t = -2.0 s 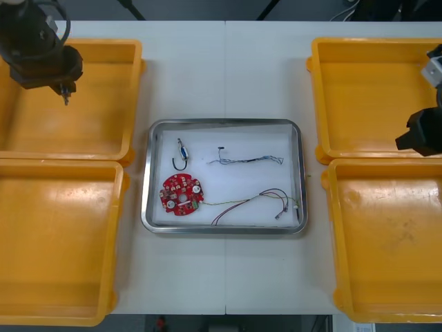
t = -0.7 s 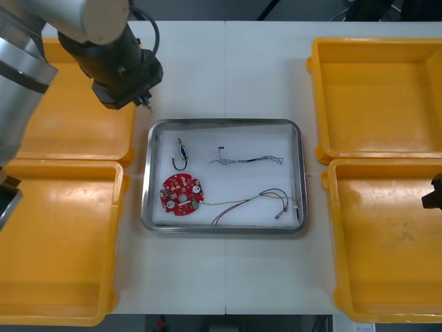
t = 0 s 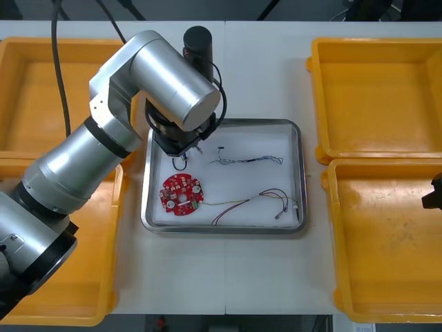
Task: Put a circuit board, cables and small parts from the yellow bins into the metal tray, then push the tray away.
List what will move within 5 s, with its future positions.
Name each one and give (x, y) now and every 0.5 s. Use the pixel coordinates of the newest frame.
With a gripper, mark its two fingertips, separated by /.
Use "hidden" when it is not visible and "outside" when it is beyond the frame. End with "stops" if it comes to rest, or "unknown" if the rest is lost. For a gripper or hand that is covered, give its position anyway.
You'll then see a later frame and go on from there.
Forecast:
small blue and silver solenoid with black wire: (194, 140) (201, 149) (205, 153) (207, 154) hidden (209, 156) stops
left gripper: (190, 145)/(200, 139) (196, 153)/(205, 148) (201, 157)/(210, 152) (203, 159)/(212, 153) (203, 161)/(215, 154) (198, 163)/(218, 152) (150, 143)/(178, 131) (99, 123)/(132, 115) outside outside outside
right gripper: (422, 199)/(424, 207) (422, 199)/(424, 207) (422, 199)/(424, 207) (422, 199)/(424, 207) (422, 199)/(424, 207) (422, 199)/(424, 207) (421, 199)/(423, 207) (401, 199)/(404, 207) (355, 200)/(358, 208) (308, 200)/(312, 209) (262, 204)/(269, 215)

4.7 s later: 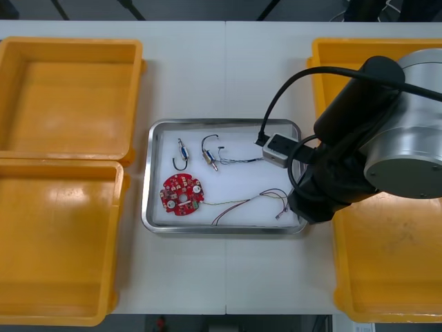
small blue and silver solenoid with black wire: (209, 156) (209, 156) (209, 156) (209, 156) (210, 156) (211, 156) (213, 138) (216, 120) (213, 103) (213, 83) (216, 64)
metal tray: (224, 176) (224, 176) (224, 176) (224, 176) (225, 177) (225, 178) (227, 158) (230, 139) (229, 119) (229, 99) (230, 78)
round red circuit board: (182, 194) (182, 194) (182, 194) (182, 194) (182, 194) (182, 194) (184, 175) (187, 155) (187, 137) (188, 116) (191, 95)
small blue and silver solenoid with black wire: (182, 154) (182, 154) (182, 154) (182, 154) (183, 154) (184, 154) (187, 137) (189, 120) (187, 104) (187, 85) (191, 64)
twisted blue cable: (247, 159) (247, 159) (247, 159) (247, 159) (247, 160) (248, 160) (250, 143) (252, 125) (249, 106) (248, 86) (251, 68)
red, black and yellow wire harness: (253, 202) (253, 202) (253, 202) (253, 202) (253, 203) (253, 203) (255, 184) (257, 164) (255, 143) (254, 121) (254, 101)
right gripper: (289, 201)/(294, 209) (243, 206)/(252, 219) (230, 214)/(235, 231) (227, 221)/(228, 235) (226, 226)/(227, 236) (227, 230)/(227, 236) (229, 208)/(230, 214) (232, 186)/(232, 191) (231, 165)/(232, 170) (231, 142)/(232, 147) (232, 118)/(232, 124)

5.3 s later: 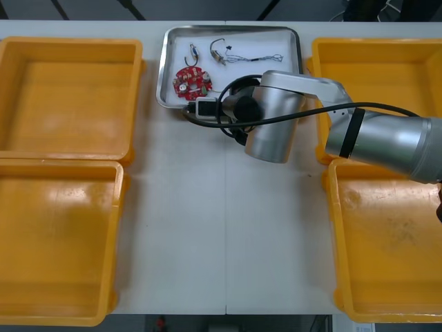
small blue and silver solenoid with black wire: (218, 53) (215, 45) stops
metal tray: (230, 68) (227, 59) stops
round red circuit board: (193, 83) (190, 73) stops
small blue and silver solenoid with black wire: (193, 54) (190, 45) stops
twisted blue cable: (251, 58) (248, 49) stops
red, black and yellow wire harness: (253, 90) (251, 82) (250, 80) (251, 82) hidden (251, 82) stops
right gripper: (231, 107)/(232, 112) (229, 98)/(230, 103) (227, 94)/(228, 102) (231, 95)/(234, 111) (251, 107)/(259, 124) (298, 127)/(311, 142) (362, 147)/(371, 158) (409, 160)/(411, 169) (421, 169)/(422, 178) (416, 174)/(418, 182) (405, 179)/(407, 187)

